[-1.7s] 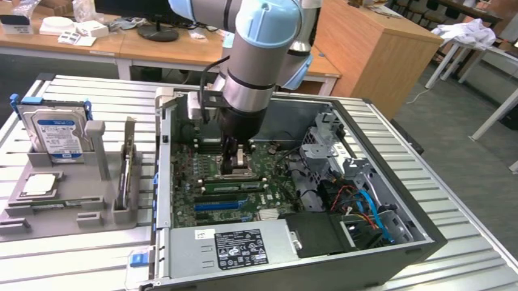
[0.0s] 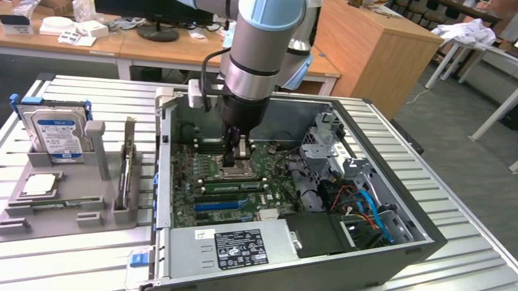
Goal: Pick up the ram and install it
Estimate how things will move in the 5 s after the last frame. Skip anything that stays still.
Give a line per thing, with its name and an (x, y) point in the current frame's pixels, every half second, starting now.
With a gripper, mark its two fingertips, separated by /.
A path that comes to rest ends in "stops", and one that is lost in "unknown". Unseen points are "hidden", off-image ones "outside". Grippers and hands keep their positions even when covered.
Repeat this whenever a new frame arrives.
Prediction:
gripper: (227, 165)/(227, 165) (227, 165)/(227, 165) (241, 165)/(241, 165) (243, 165)/(243, 165) (243, 163)/(243, 163) (244, 160)/(244, 160) (245, 156)/(245, 156) (246, 151)/(246, 152) (248, 147)/(248, 147) (249, 142)/(249, 143) (249, 142)/(249, 143)

